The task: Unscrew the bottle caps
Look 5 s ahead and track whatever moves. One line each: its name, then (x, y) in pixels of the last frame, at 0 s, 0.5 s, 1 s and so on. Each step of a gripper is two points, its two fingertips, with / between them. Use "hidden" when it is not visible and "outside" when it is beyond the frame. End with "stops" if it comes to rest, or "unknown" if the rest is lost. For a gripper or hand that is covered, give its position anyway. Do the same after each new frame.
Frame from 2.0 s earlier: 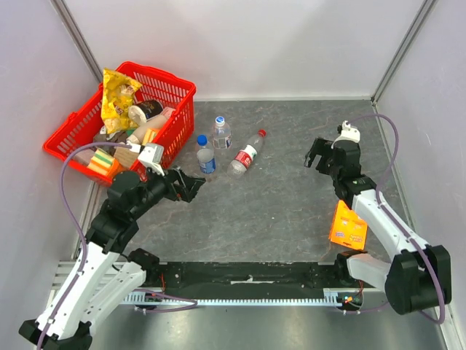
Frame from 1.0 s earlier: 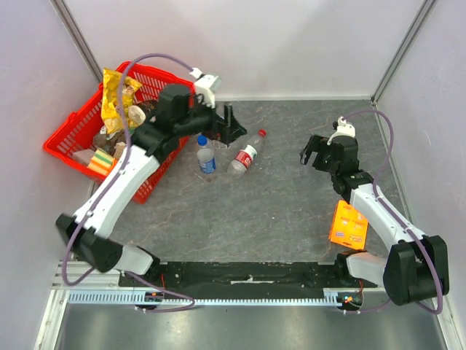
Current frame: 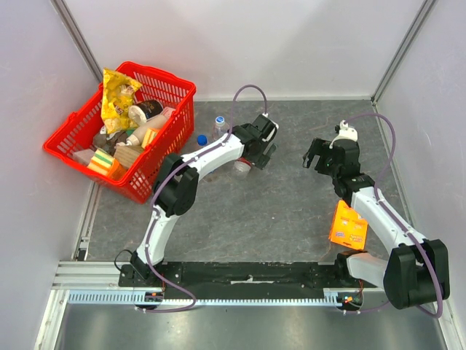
clear bottle with red label: (249, 155) (256, 155) (260, 146) (236, 172) (221, 195) (222, 197) (222, 198) (222, 198) (223, 199) (223, 199) (228, 194)
red bottle cap: hidden hidden (280, 120) (256, 142) (238, 161) (240, 163) (240, 165) (240, 164) (241, 166) (241, 165) (243, 159)
robot's left gripper: (241, 154)/(259, 165) (248, 166)/(260, 174) (249, 162)/(261, 170) (222, 174)/(235, 183) (212, 206)/(223, 213) (215, 205)/(226, 213) (215, 207)/(226, 214) (215, 208)/(226, 215) (216, 208)/(227, 215) (216, 208)/(227, 215) (220, 204)/(231, 211)
robot's right gripper: (306, 156)/(329, 161) (306, 156)/(329, 162) (306, 146)/(329, 151) (287, 135)/(305, 135) (239, 156)/(249, 155) (239, 159)/(245, 159) (237, 160)/(242, 163) (238, 159)/(241, 161) (237, 161)/(241, 164) (238, 163)/(241, 165) (239, 156)/(242, 157)

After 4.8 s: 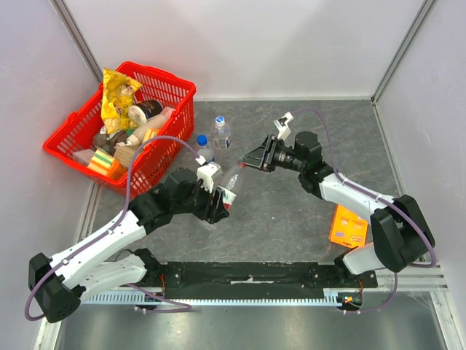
clear bottle with red label: (224, 198) (234, 187) (240, 191) (244, 197) (246, 197) (239, 191) (230, 184) (222, 180) (215, 179) stops
red bottle cap: (242, 163) (245, 151) (253, 155) (260, 161) (262, 162) (255, 159) (245, 154) (237, 151) (230, 151) stops
robot's left gripper: (217, 207)/(228, 214) (231, 201)/(239, 209) (239, 209)/(242, 220) (247, 217)/(244, 229) (245, 215)/(244, 226) (236, 209)/(240, 221) (222, 196)/(230, 208) (212, 193)/(222, 203) (201, 192)/(213, 201) stops
robot's right gripper: (239, 160)/(242, 162) (242, 149)/(243, 147) (251, 157)/(249, 151) (260, 167)/(257, 159) (261, 175)/(252, 150) (261, 152)/(270, 134) (278, 164)/(295, 152) (258, 161)/(274, 154) (239, 151)/(251, 147) (232, 152)/(242, 149) (228, 153)/(235, 152)

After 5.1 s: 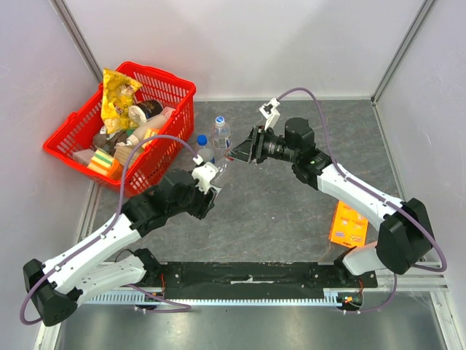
clear bottle with red label: (215, 182) (215, 182) (217, 186) (232, 200) (236, 212) (238, 216) (239, 214) (236, 208) (234, 212) (233, 214) (241, 199)
red bottle cap: (229, 155) (229, 155) (231, 156) (244, 168) (254, 179) (258, 182) (257, 181) (250, 175) (253, 166) (260, 144) hidden
robot's left gripper: (202, 195)/(213, 204) (202, 194)/(214, 204) (207, 198)/(217, 209) (230, 215)/(233, 228) (236, 231)/(232, 244) (236, 234)/(230, 247) (238, 232)/(232, 245) (236, 227)/(234, 239) (233, 228)/(232, 240) (231, 229)/(231, 241) (232, 225)/(232, 237)
robot's right gripper: (227, 154)/(233, 152) (227, 154)/(231, 153) (230, 157)/(232, 154) (242, 170)/(242, 163) (253, 183)/(250, 173) (258, 186)/(253, 176) (257, 186)/(252, 175) (248, 177)/(246, 168) (251, 169)/(251, 160) (254, 147)/(258, 141) (279, 149)/(286, 148)

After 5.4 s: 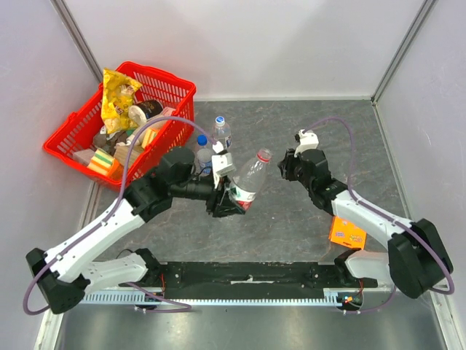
clear bottle with red label: (248, 183) (244, 174) (238, 170) (238, 173) (242, 183) (241, 192) (239, 200) (239, 201) (239, 201) (238, 203) (245, 199)
robot's left gripper: (243, 200)/(245, 211) (233, 183)/(240, 193) (226, 183)/(234, 193) (226, 184)/(233, 194) (231, 198)/(236, 209) (231, 210)/(233, 223) (232, 212)/(233, 225) (233, 214)/(234, 226) (233, 214)/(233, 226) (232, 207)/(234, 231) (226, 198)/(233, 222)
robot's right gripper: (281, 163)/(288, 163) (286, 173)/(292, 173) (279, 177)/(295, 178) (275, 171)/(296, 171) (265, 171)/(281, 164) (261, 184)/(263, 164) (260, 193)/(254, 168) (253, 187)/(248, 169) (249, 182)/(247, 176) stops

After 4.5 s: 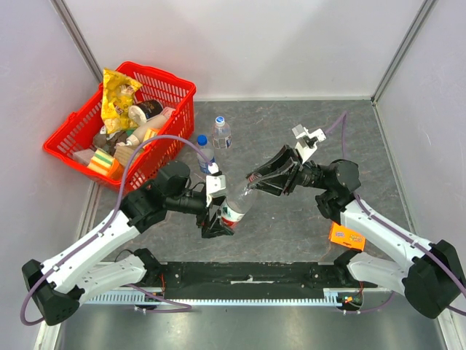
clear bottle with red label: (238, 203) (245, 199) (262, 181) (280, 164) (277, 162) stops
robot's left gripper: (231, 207)/(234, 232) (225, 196)/(233, 221) (221, 193)/(231, 216) (220, 193)/(231, 216) (220, 194)/(231, 216) (219, 193)/(230, 216) (217, 192)/(229, 215) (217, 193)/(229, 215) (209, 185)/(224, 206) (196, 171)/(219, 182) (197, 169)/(221, 174)
robot's right gripper: (248, 182)/(247, 176) (246, 181)/(247, 175) (260, 161)/(266, 157) (282, 142)/(290, 140) (276, 141)/(284, 139) (277, 136)/(284, 135) (276, 139)/(283, 138) (270, 144)/(293, 139) (278, 135)/(303, 130) (286, 136)/(312, 130) (290, 138)/(316, 132)

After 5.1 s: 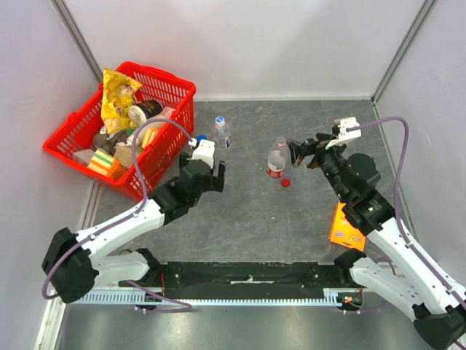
blue-capped Pepsi bottle: (206, 159) (206, 158) (208, 154) (209, 149) (213, 151) (226, 166) (234, 182) (234, 184) (234, 185) (238, 182) (244, 176)
robot's left gripper: (196, 168)/(221, 173) (196, 168)/(218, 170) (202, 162)/(222, 166) (205, 159)/(220, 163) (211, 162)/(225, 168) (223, 183)/(232, 193) (233, 198)/(236, 210) (233, 200)/(236, 212) (233, 200)/(236, 212) (222, 182)/(234, 199) (235, 172)/(244, 191)
robot's right gripper: (290, 139)/(316, 133) (290, 143)/(316, 137) (286, 148)/(311, 141) (283, 149)/(308, 141) (282, 145)/(307, 136) (258, 158)/(273, 140) (243, 166)/(249, 149) (234, 174)/(236, 161) (231, 170)/(232, 166) (235, 168)/(236, 162) (247, 160)/(250, 153)

